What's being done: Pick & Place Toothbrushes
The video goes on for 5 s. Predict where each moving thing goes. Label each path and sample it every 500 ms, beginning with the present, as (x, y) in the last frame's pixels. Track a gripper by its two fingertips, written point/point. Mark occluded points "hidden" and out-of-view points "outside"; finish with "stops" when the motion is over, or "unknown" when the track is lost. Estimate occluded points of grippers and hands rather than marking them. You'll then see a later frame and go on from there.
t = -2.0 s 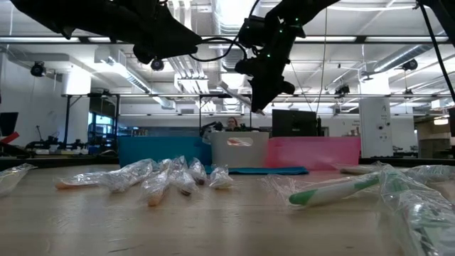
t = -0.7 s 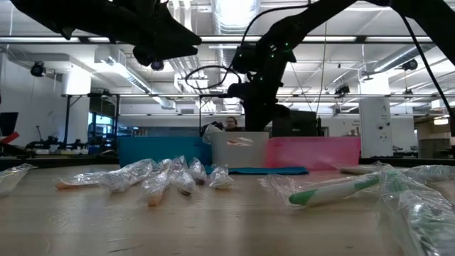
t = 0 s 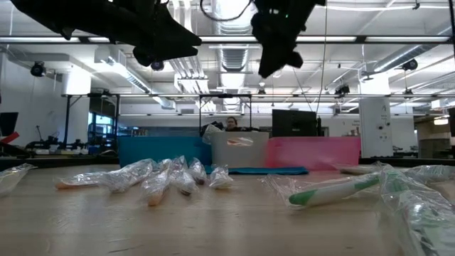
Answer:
toothbrush in clear wrapper: (131, 175) (131, 175) (131, 175) (131, 175) (131, 175) (131, 175) (131, 175) (130, 175) (129, 155) (134, 86) (183, 10)
robot's left gripper: (195, 52)/(199, 43) (195, 52)/(199, 43) (197, 52)/(198, 42) (151, 82)/(127, 86) (147, 108)/(127, 121) (145, 155)/(125, 168) (162, 154)/(141, 168) (155, 167)/(139, 177) (148, 168)/(145, 170) (155, 119)/(152, 122) (192, 26)/(191, 26)
robot's right gripper: (260, 75)/(263, 78) (281, 48)/(281, 49) (309, 62)/(309, 62) (320, 75)/(320, 75) (314, 68)/(314, 68) (308, 66)/(308, 66) (309, 68)/(309, 68) (309, 68)/(309, 68) (309, 68)/(309, 68) (309, 68)/(309, 68) (284, 68)/(284, 68)

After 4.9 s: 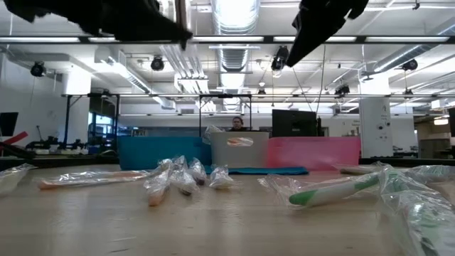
toothbrush in clear wrapper: (182, 11) (187, 3) (216, 4) (250, 6) (247, 8) (246, 10) (246, 12) (246, 14) stops
robot's left gripper: (188, 39)/(187, 39) (198, 12)/(198, 10) (218, 18)/(218, 16) (253, 24)/(254, 22) (254, 29)/(254, 28) (253, 32)/(254, 31) (253, 36)/(253, 35) (253, 39)/(253, 38) (254, 36)/(255, 34) (255, 35)/(255, 34) (254, 43)/(255, 38)
robot's right gripper: (290, 66)/(290, 66) (255, 74)/(255, 74) (274, 33)/(274, 33) (302, 25)/(302, 25) (291, 19)/(288, 26) (275, 4)/(271, 16) (245, 9)/(245, 17) (245, 10)/(245, 15) (243, 15)/(244, 18) (243, 19)/(243, 20) (244, 22)/(244, 22)

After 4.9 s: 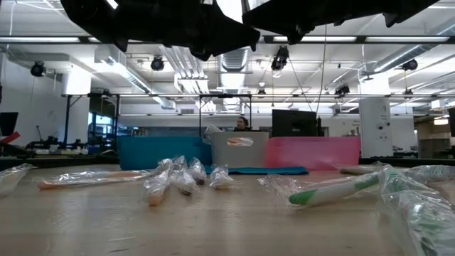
toothbrush in clear wrapper: (248, 14) (255, 18) (269, 49) (285, 85) (291, 120) (291, 146) hidden hidden hidden hidden hidden
robot's left gripper: (254, 39)/(255, 35) (247, 52)/(250, 47) (243, 57)/(245, 53) stops
robot's right gripper: (244, 22)/(244, 22) (251, 25)/(251, 26) (275, 53)/(276, 54) (291, 100)/(291, 100) (301, 134)/(302, 134) (302, 155)/(303, 155) (296, 142)/(303, 143) (291, 110)/(298, 113) (287, 79)/(289, 81) (287, 75)/(288, 75) (280, 54)/(280, 54)

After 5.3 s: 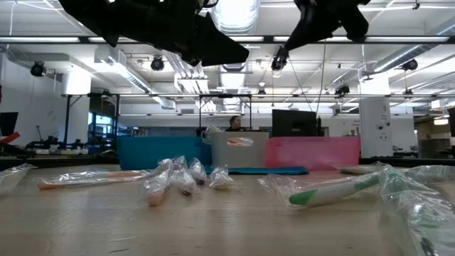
wrapped orange and white toothbrush: (7, 181) (7, 181) (7, 181) (7, 181) (7, 181) (7, 180) (5, 178) (2, 176) (18, 166) (104, 124) (174, 101)
robot's left gripper: (242, 59)/(244, 54) (242, 61)/(244, 57) (242, 59)/(244, 55) (196, 106)/(183, 109) (116, 88)/(71, 92) (59, 107)/outside outside outside outside (108, 109)/(103, 110) (183, 100)/(181, 101)
robot's right gripper: (286, 49)/(286, 49) (307, 49)/(307, 49) (335, 45)/(335, 45) (345, 46)/(345, 46) (345, 47)/(344, 47) (343, 46)/(343, 46) (343, 47)/(343, 46) (343, 47)/(343, 47) (343, 47)/(343, 47) (343, 47)/(343, 47) (348, 52)/(347, 52)

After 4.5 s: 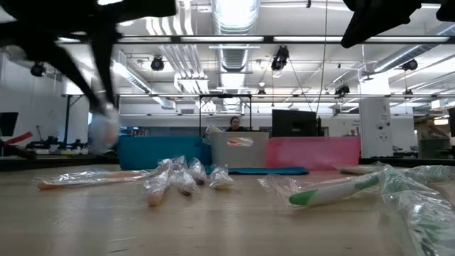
wrapped orange and white toothbrush: (104, 124) (174, 101) (230, 85) (227, 97) (231, 109) (233, 117) (234, 132) (237, 139) (238, 140) stops
robot's left gripper: (108, 109)/(103, 110) (183, 100)/(181, 101) (230, 86)/(229, 87) (228, 95)/(227, 96) (232, 107)/(231, 108) (233, 117)/(231, 118) (239, 133)/(237, 134) (244, 135)/(242, 136) (242, 134)/(241, 135) (247, 132)/(244, 135) (245, 126)/(236, 133)
robot's right gripper: (343, 47)/(343, 47) (348, 52)/(347, 52) (348, 54)/(348, 54) (347, 59)/(346, 59) (346, 52)/(346, 52) (332, 61)/(332, 61) (332, 70)/(332, 70) (335, 77)/(335, 77) (338, 84)/(338, 84) stops

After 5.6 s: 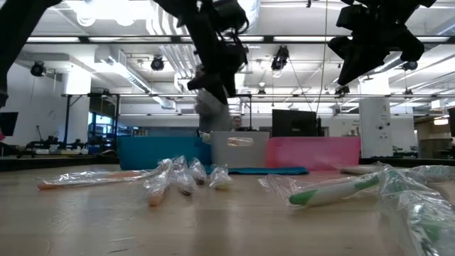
wrapped pale toothbrush: (373, 170) (373, 170) (373, 170) (373, 170) (373, 170) (373, 170) (373, 170) (373, 170) (383, 171) (395, 170) (358, 130)
wrapped green and white toothbrush: (333, 190) (333, 190) (333, 190) (333, 190) (333, 190) (333, 190) (333, 190) (333, 190) (328, 192) (323, 193) (323, 193)
toothbrush in crinkled wrapper: (432, 173) (432, 173) (432, 173) (432, 173) (432, 173) (432, 173) (432, 173) (432, 173) (441, 172) (447, 172) (448, 172)
robot's left gripper: (231, 96)/(224, 103) (220, 62)/(215, 65) (194, 55)/(189, 54) (173, 86)/(167, 85) (189, 102)/(177, 104) (198, 90)/(186, 90) (203, 86)/(192, 86) (204, 86)/(191, 87) (204, 86)/(192, 86) (203, 86)/(192, 86) (207, 84)/(195, 84)
robot's right gripper: (340, 85)/(340, 85) (339, 84)/(339, 84) (330, 78)/(329, 78) (320, 59)/(320, 59) (318, 74)/(318, 74) (340, 110)/(340, 110) (359, 138)/(350, 135) (376, 158)/(355, 155) (381, 176)/(366, 174) (383, 175)/(380, 175) (373, 146)/(371, 146)

